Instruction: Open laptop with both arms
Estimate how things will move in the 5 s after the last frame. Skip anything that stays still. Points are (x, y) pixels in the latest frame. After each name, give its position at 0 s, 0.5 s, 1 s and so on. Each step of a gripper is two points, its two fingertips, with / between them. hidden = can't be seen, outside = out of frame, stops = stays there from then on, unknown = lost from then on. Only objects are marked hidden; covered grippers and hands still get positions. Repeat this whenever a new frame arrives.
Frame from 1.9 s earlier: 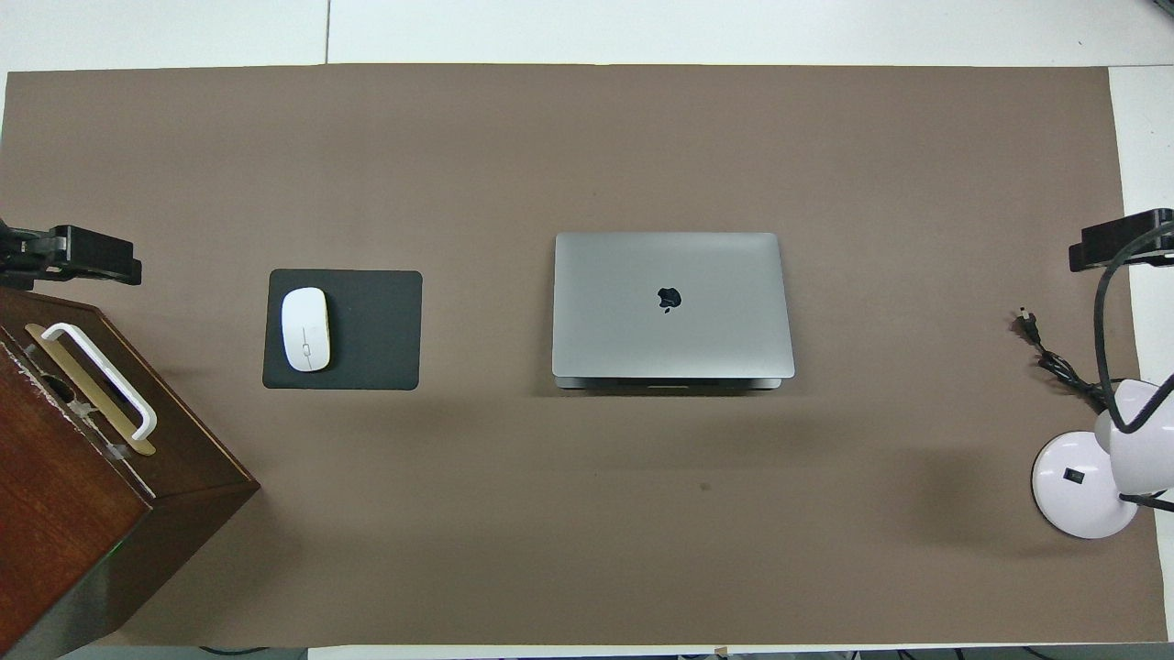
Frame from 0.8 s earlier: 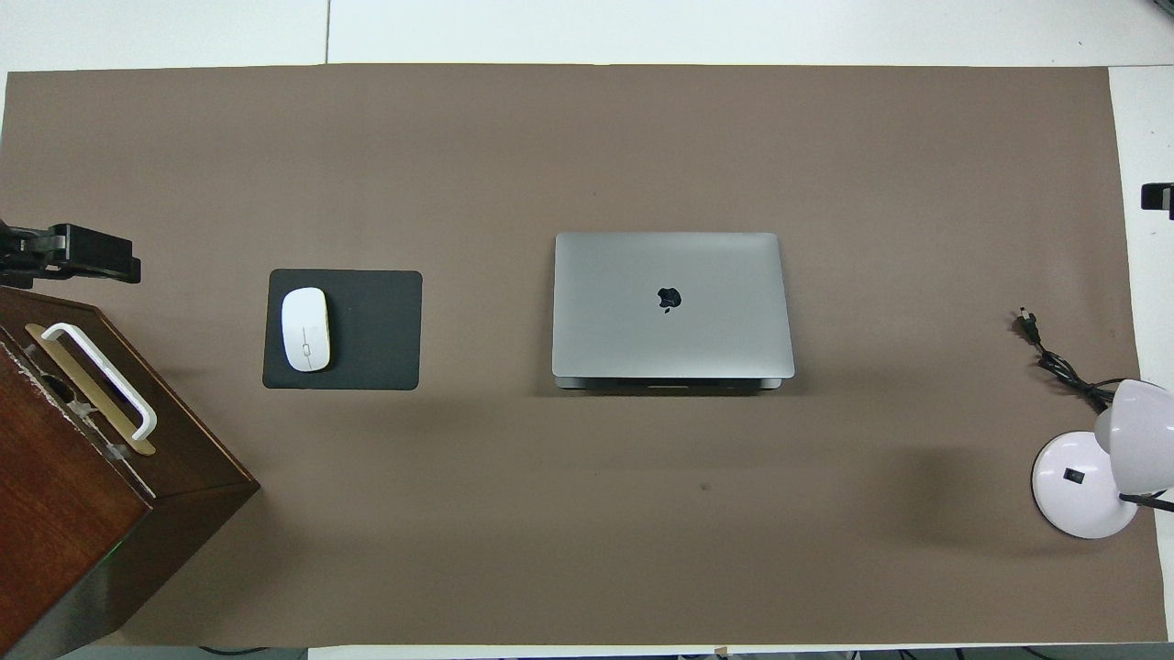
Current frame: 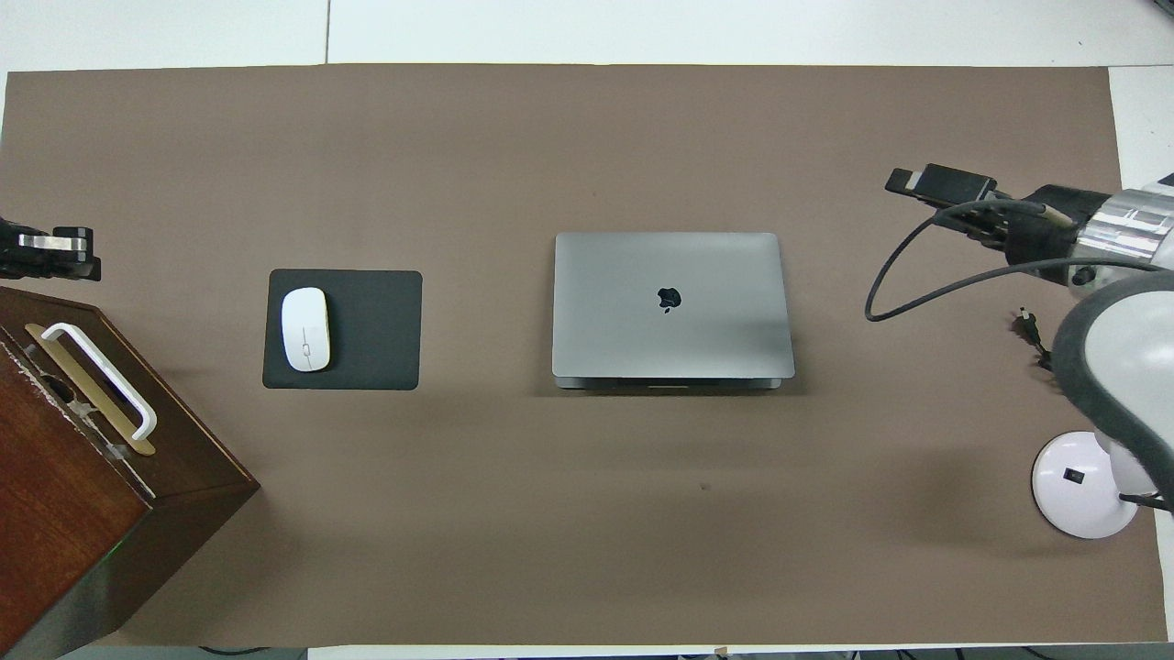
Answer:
robot's left gripper: (93, 268)/(88, 268) (213, 270)/(213, 270) (312, 323)/(311, 323) (384, 351)/(384, 350) (457, 368)/(457, 368) (517, 397)/(517, 396) (540, 408)/(540, 408) (551, 395)/(550, 395) (560, 382)/(559, 381) stops
robot's right gripper: (932, 213)/(889, 181) (867, 262)/(844, 209) (819, 338)/(804, 287) (779, 381)/(761, 336) (764, 412)/(743, 370) (756, 408)/(732, 367) (737, 377)/(712, 335) (737, 373)/(712, 332) (734, 367)/(709, 325) (735, 364)/(710, 321) (734, 356)/(709, 314)

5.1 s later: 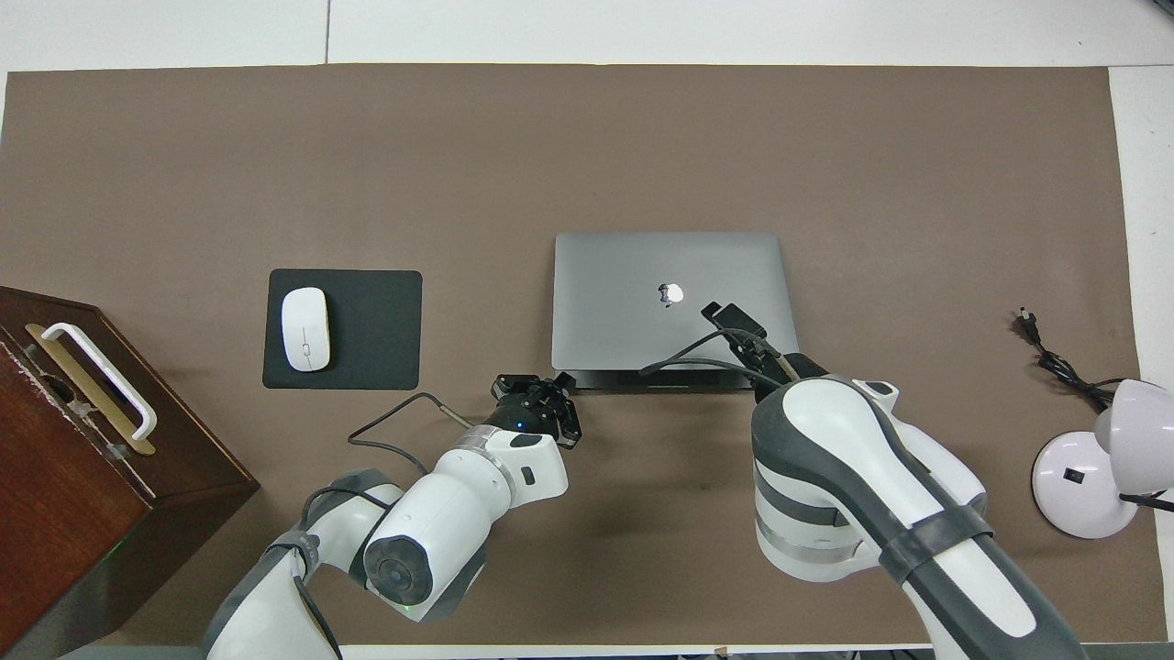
silver laptop: (673, 308) (673, 306) (673, 303) (673, 297) (674, 283) (675, 262) stops
robot's left gripper: (565, 377)/(564, 376) (566, 377)/(565, 376) (566, 377)/(566, 376) (566, 376)/(566, 376) (566, 376)/(566, 376) (567, 375)/(566, 375) (567, 375)/(566, 375) (567, 375)/(566, 375) (569, 370)/(569, 370) (558, 352)/(557, 351) (509, 347)/(508, 347)
robot's right gripper: (733, 353)/(708, 310) (712, 333)/(689, 288) (694, 297)/(672, 251) (694, 247)/(672, 199) (702, 200)/(679, 149) (719, 163)/(697, 112) (708, 138)/(669, 96) (789, 63)/(730, 48) (943, 141)/(871, 148) (1138, 213)/(1050, 220) outside/(1084, 232)

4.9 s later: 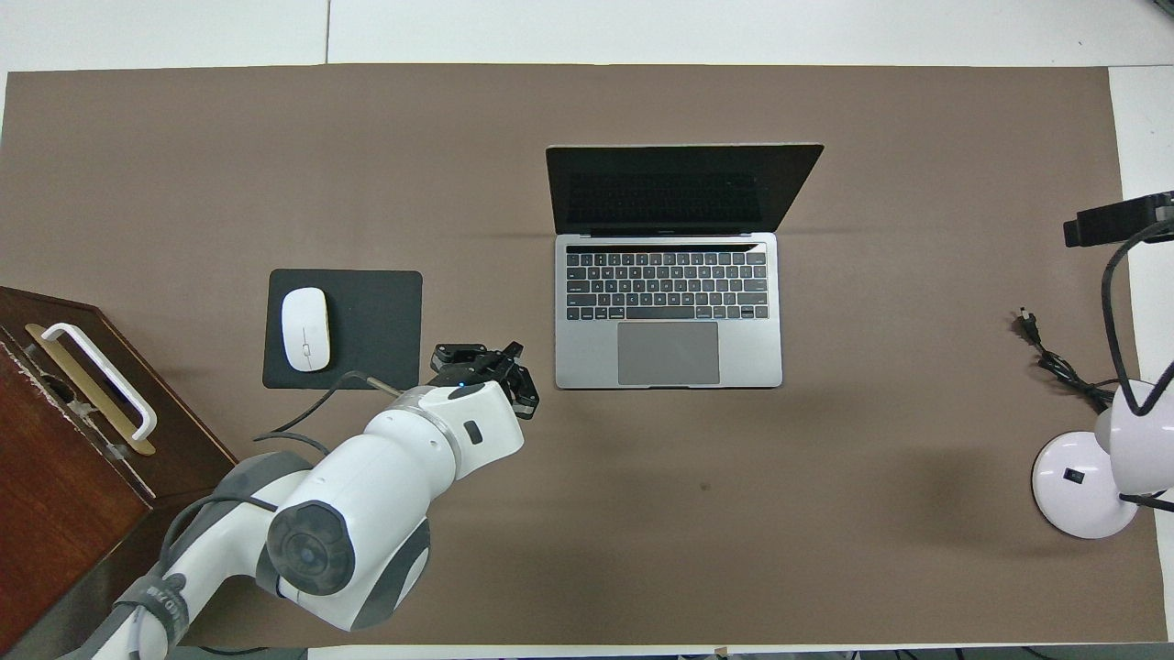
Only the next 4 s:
robot's left gripper: (517, 347)/(517, 347) (433, 328)/(426, 325) (334, 312)/(270, 301) (179, 296)/(86, 301) (82, 278)/outside (66, 260)/outside (80, 263)/outside stops
robot's right gripper: outside/(1075, 232) outside/(1074, 214) outside/(1068, 209) (1167, 194)/(1054, 214) (1112, 227)/(1005, 233) (1114, 225)/(1010, 243) (1124, 228)/(1020, 250) (1118, 245)/(1016, 267) (1141, 252)/(1036, 264)

